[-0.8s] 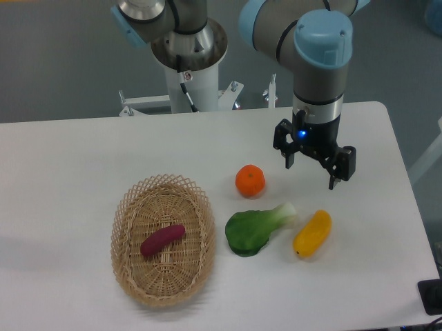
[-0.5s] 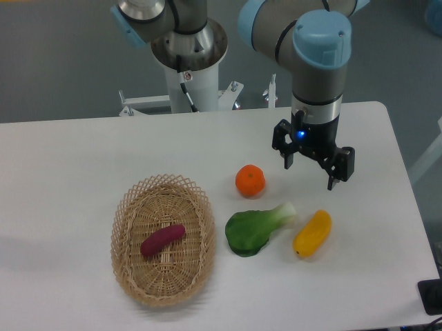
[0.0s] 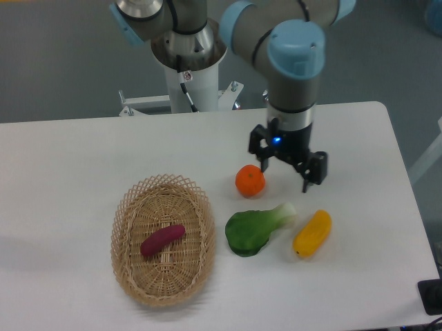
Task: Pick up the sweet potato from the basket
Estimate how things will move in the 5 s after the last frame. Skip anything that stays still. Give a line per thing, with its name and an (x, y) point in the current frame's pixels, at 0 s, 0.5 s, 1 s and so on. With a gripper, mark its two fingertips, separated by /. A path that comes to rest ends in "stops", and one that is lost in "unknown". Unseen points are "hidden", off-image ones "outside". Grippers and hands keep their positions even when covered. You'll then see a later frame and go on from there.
purple sweet potato: (163, 240) (163, 240) (163, 240) (163, 240) (163, 240) (164, 241) (172, 244) (187, 247) (226, 229) (278, 201) (330, 173)
gripper: (311, 185)/(272, 167) (244, 209)/(206, 192) (193, 232)/(162, 212) (174, 246)/(147, 223) (173, 248)/(147, 225) (171, 248)/(156, 235) (167, 245)/(159, 239) (182, 252)/(172, 245) (248, 228)/(237, 221) (317, 188)/(305, 181) (340, 174)/(328, 168)

